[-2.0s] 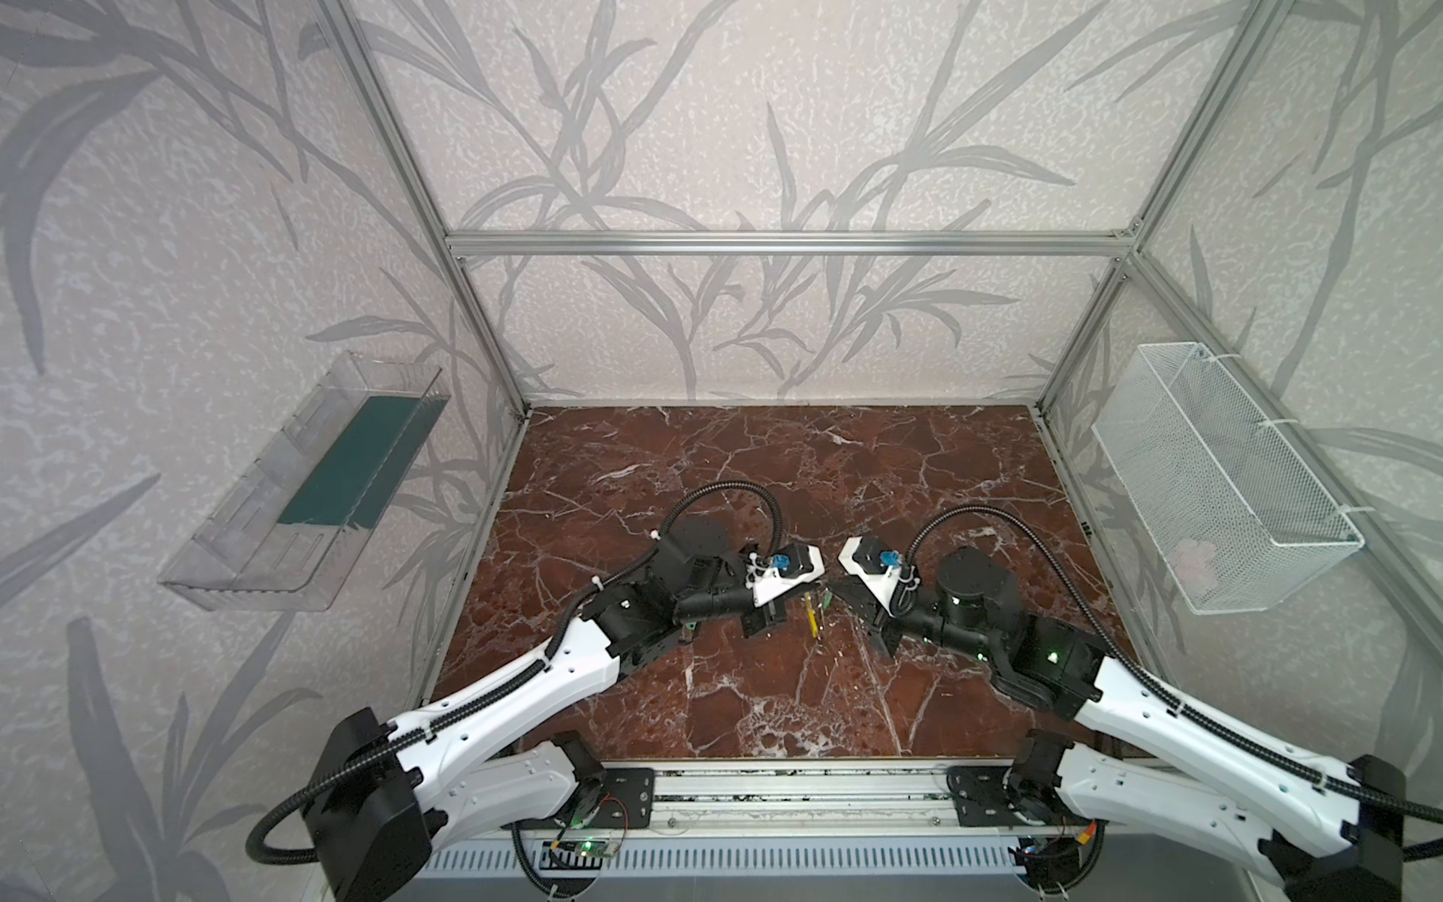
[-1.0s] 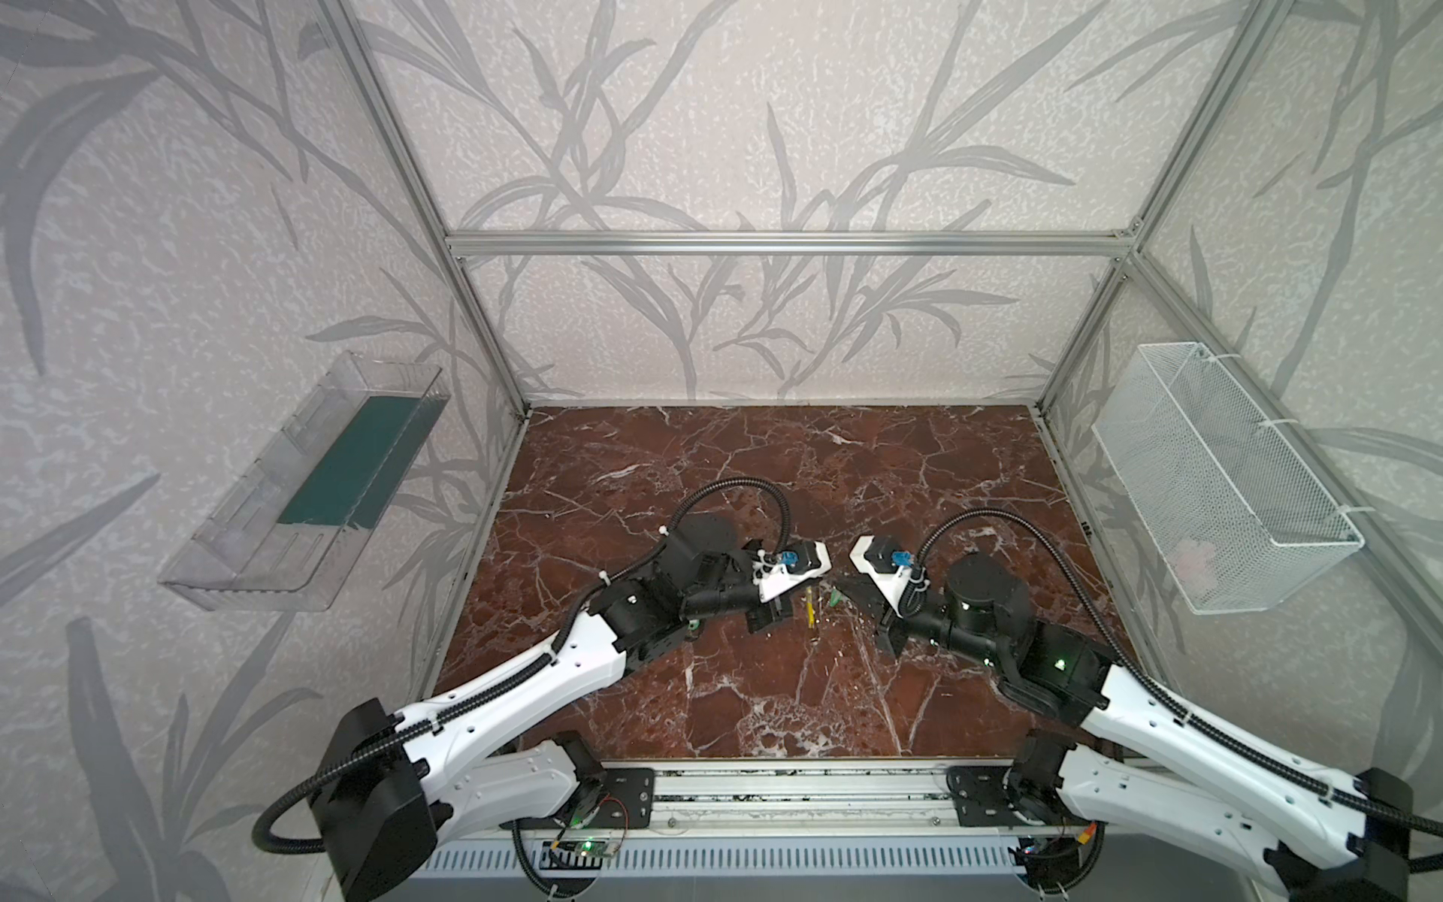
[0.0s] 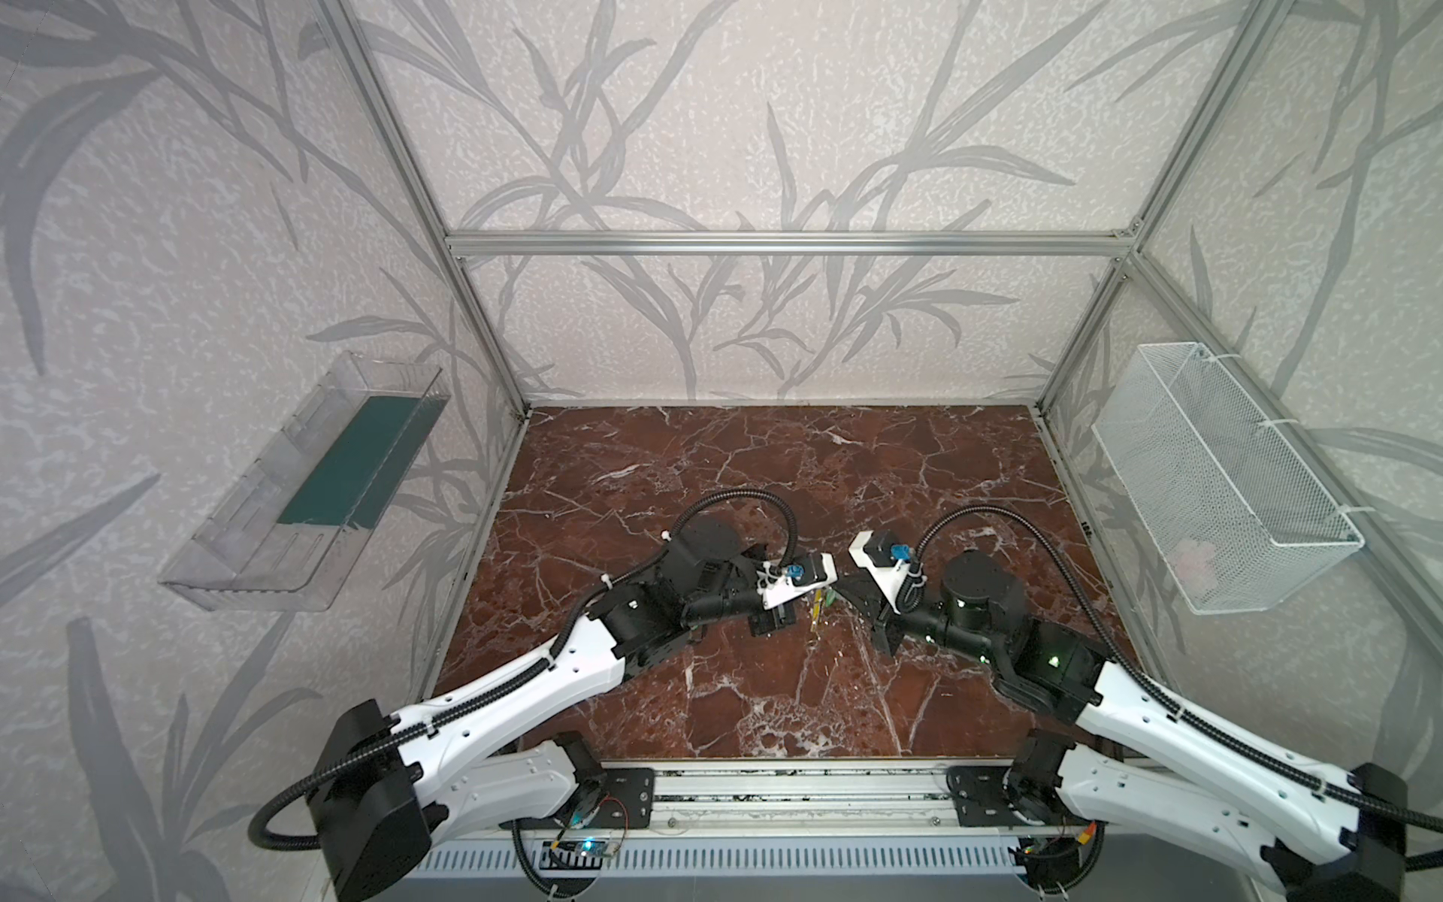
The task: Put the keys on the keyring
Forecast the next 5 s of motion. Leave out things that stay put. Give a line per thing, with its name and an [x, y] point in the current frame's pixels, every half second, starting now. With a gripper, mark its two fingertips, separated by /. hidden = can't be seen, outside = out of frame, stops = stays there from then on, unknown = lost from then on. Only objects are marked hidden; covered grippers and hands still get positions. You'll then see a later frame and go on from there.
metal keyring with yellow sleeve: [818, 607] [821, 609] [822, 611] [823, 613] [827, 615] [831, 616] [836, 618] [840, 621] stops
key with green tag: [830, 598] [832, 600] [832, 603] [832, 606] [836, 607] [841, 608] [847, 609] [850, 613] [852, 618] stops

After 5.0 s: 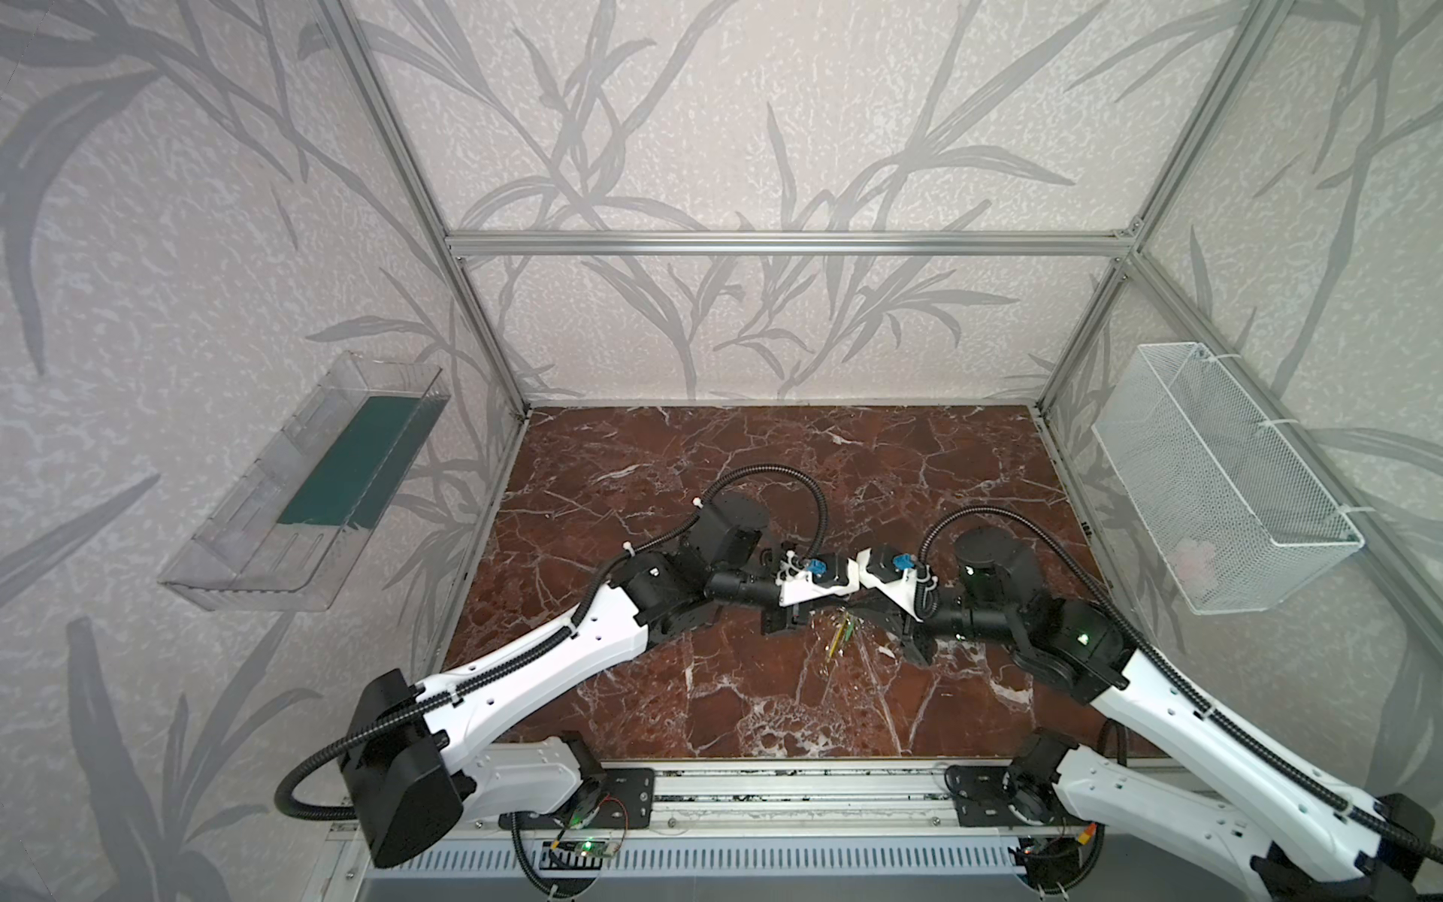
metal keyring with yellow sleeve: [839, 631] [843, 629] [845, 633] [847, 634] [847, 624] [846, 607] [850, 595] stops
key with green tag: [848, 629] [856, 625] [857, 626] [858, 628] [859, 621] [859, 606] [863, 593] [868, 589] stops
left gripper: [848, 600]/[845, 607] [850, 600]/[848, 607] [850, 601]/[848, 608] [851, 602]/[849, 609] [852, 594]/[850, 601] [850, 579]/[850, 586] [855, 566]/[855, 573] stops
right gripper: [845, 602]/[845, 609] [850, 602]/[850, 609] [852, 603]/[852, 610] [853, 604]/[853, 611] [858, 606]/[859, 613] [864, 608]/[866, 617] [857, 600]/[857, 609] [870, 595]/[870, 604] [870, 588]/[870, 597] stops

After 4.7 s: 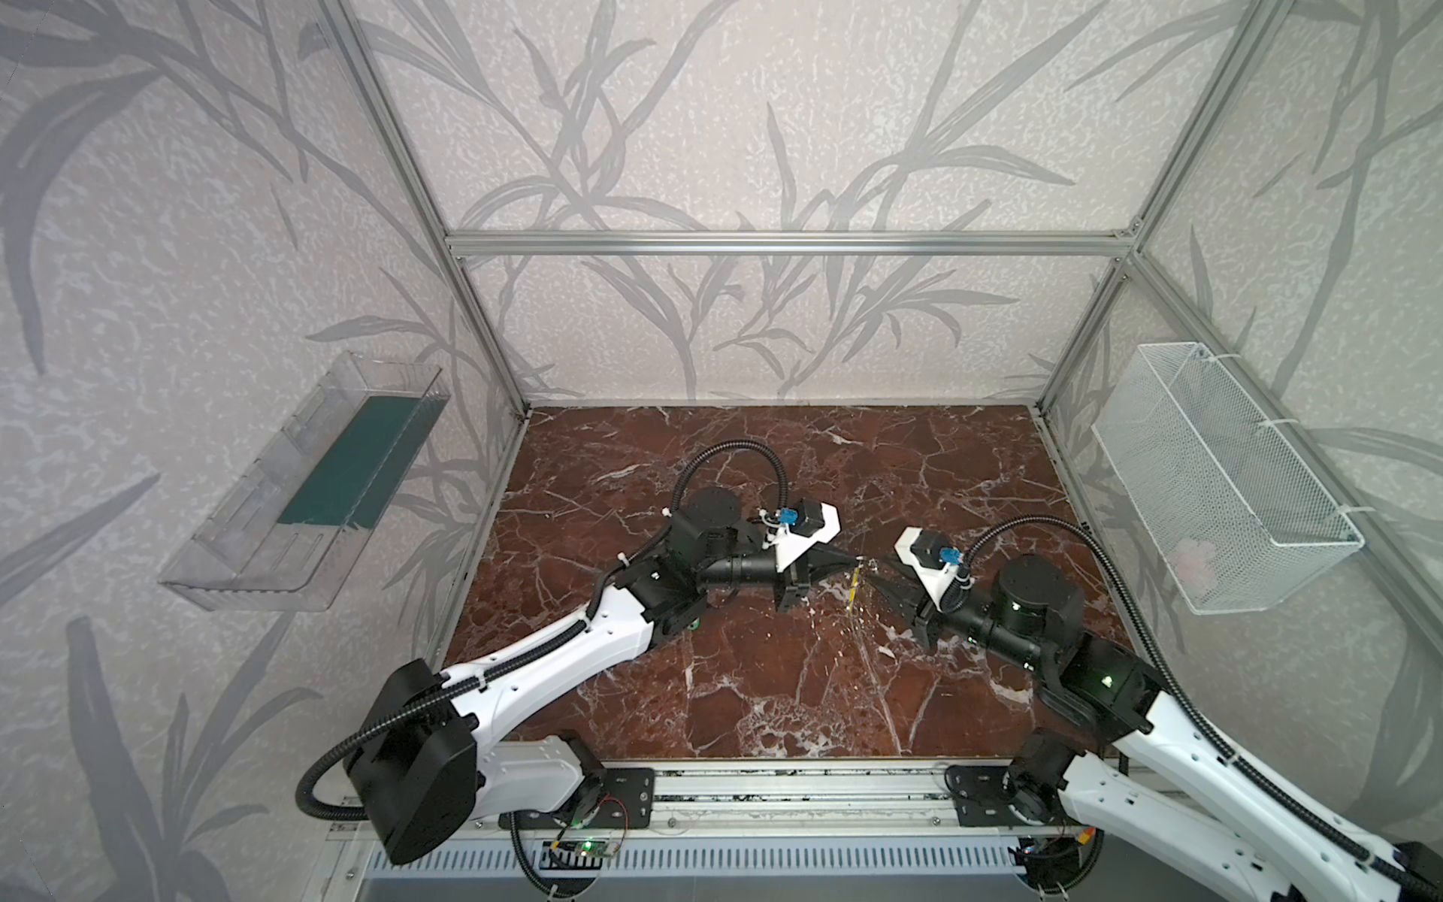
metal keyring with yellow sleeve: [859, 586] [856, 592] [853, 598] [850, 604] [852, 604] [853, 603] [857, 601] [859, 607] [858, 615] stops
key with green tag: [873, 580] [869, 586] [865, 592] [861, 598] [865, 598] [868, 598] [869, 598] [870, 605] [869, 610] stops
left gripper: [861, 557]/[861, 564] [861, 562]/[861, 569] [860, 568]/[860, 574] [859, 573]/[859, 580] [861, 572]/[861, 579] [864, 571]/[864, 578] [866, 571]/[866, 577] [866, 578]/[864, 584] [863, 587]/[861, 594] stops

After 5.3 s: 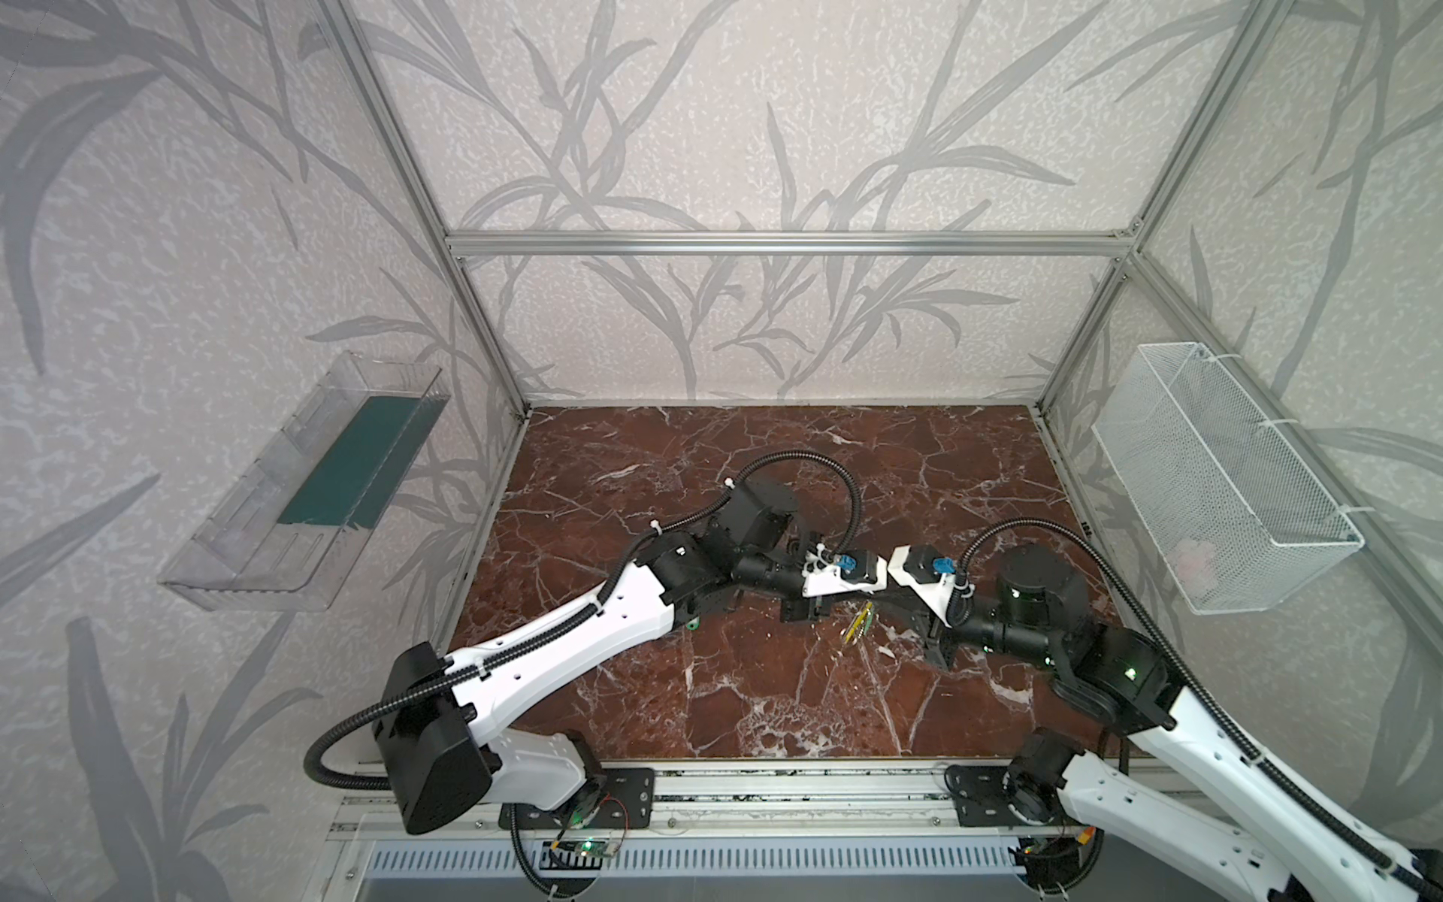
metal keyring with yellow sleeve: [859, 620] [861, 622] [860, 614] [866, 609] [868, 609] [867, 611] [872, 618] [869, 620] [867, 622] [872, 613] [881, 593]
key with green tag: [870, 616] [870, 618] [872, 611] [877, 603] [877, 605] [876, 607] [881, 612] [878, 614] [876, 617] [881, 611] [890, 589]
left gripper: [870, 593]/[868, 600] [873, 591]/[870, 598] [869, 584]/[868, 591] [875, 576]/[875, 583] [875, 580]/[875, 587] [875, 582]/[874, 589] [875, 583]/[872, 590] [874, 588]/[872, 595] [873, 593]/[871, 600] [878, 584]/[877, 591] [885, 558]/[885, 565]

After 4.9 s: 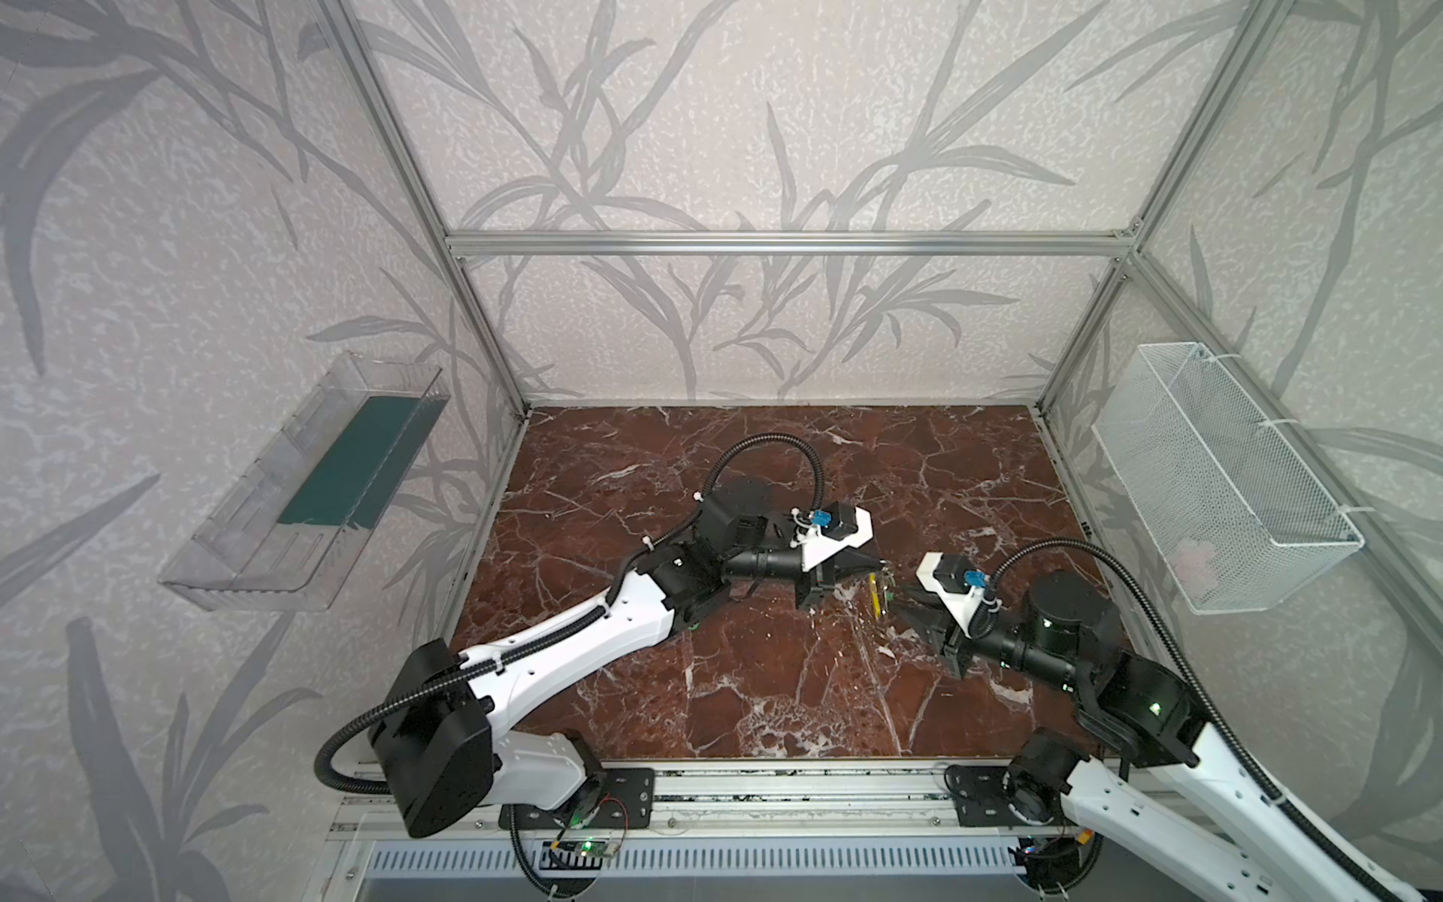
metal keyring with yellow sleeve: [879, 593] [886, 591] [888, 584] [886, 591] [884, 595] [882, 599] [881, 611] [880, 622] [876, 625] [873, 621] [882, 607]
key with green tag: [888, 591] [895, 582] [897, 582] [895, 586] [893, 591] [893, 591] [893, 605] [891, 621] [889, 625] [887, 619] [895, 603]
left gripper: [884, 559]/[884, 566] [888, 555]/[888, 561] [891, 552]/[891, 559] [891, 562]/[891, 568] [888, 568]/[888, 575] [888, 570]/[888, 577] [888, 579]/[885, 585] [884, 596]/[882, 603] [887, 598]/[885, 605] [888, 596]/[886, 603] [897, 580]/[895, 587]
right gripper: [893, 602]/[893, 611] [888, 584]/[888, 593] [902, 589]/[902, 598] [897, 582]/[897, 591] [895, 571]/[895, 580] [895, 574]/[895, 581] [893, 588]/[893, 595] [891, 596]/[891, 603] [892, 598]/[892, 604] [895, 598]/[895, 604] [898, 608]/[898, 616]

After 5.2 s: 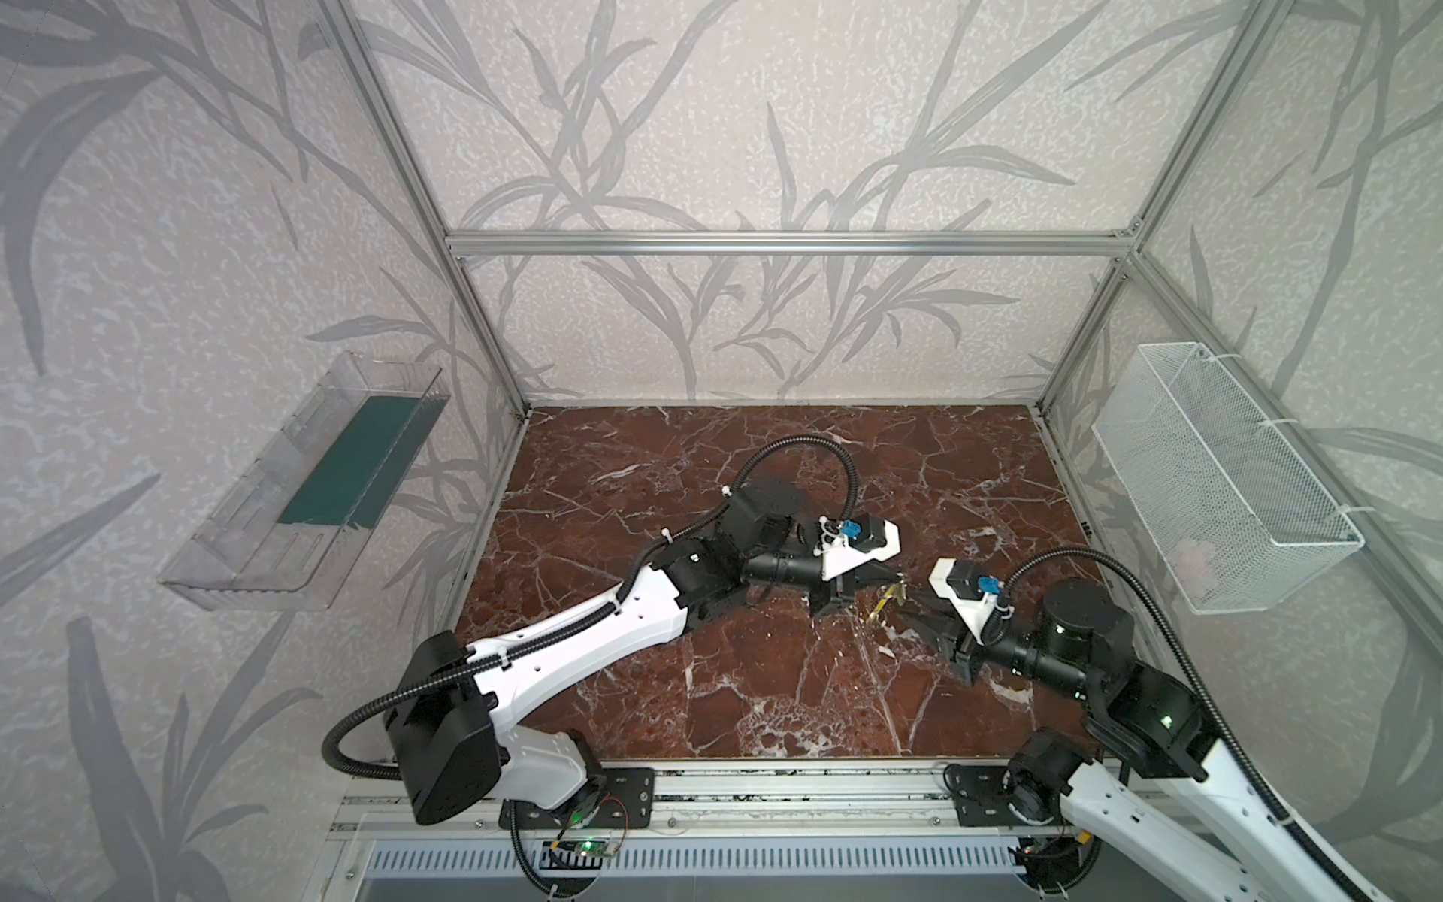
metal keyring with yellow sleeve: [886, 600] [894, 600] [902, 599] [894, 590] [878, 580] [885, 616] [877, 615] [858, 607] [827, 609] stops
key with green tag: [900, 595] [908, 593] [915, 591] [911, 591] [900, 594] [902, 607] [888, 613] [878, 613] [860, 617] [857, 622] [855, 628]
left gripper: [902, 573]/[900, 580] [907, 567]/[905, 574] [911, 561]/[911, 568] [910, 561]/[910, 568] [908, 571]/[908, 578] [895, 581]/[895, 587] [874, 580]/[872, 589] [816, 559]/[807, 572] [782, 541]/[773, 554] [771, 540]/[762, 552] [760, 539]/[751, 551]
right gripper: [900, 613]/[900, 622] [909, 598]/[908, 607] [918, 584]/[915, 593] [916, 583]/[915, 592] [911, 589]/[911, 596] [915, 591]/[915, 598] [901, 592]/[901, 599] [863, 585]/[864, 593] [841, 587]/[843, 596] [844, 599]/[847, 608] [847, 611]/[851, 620]

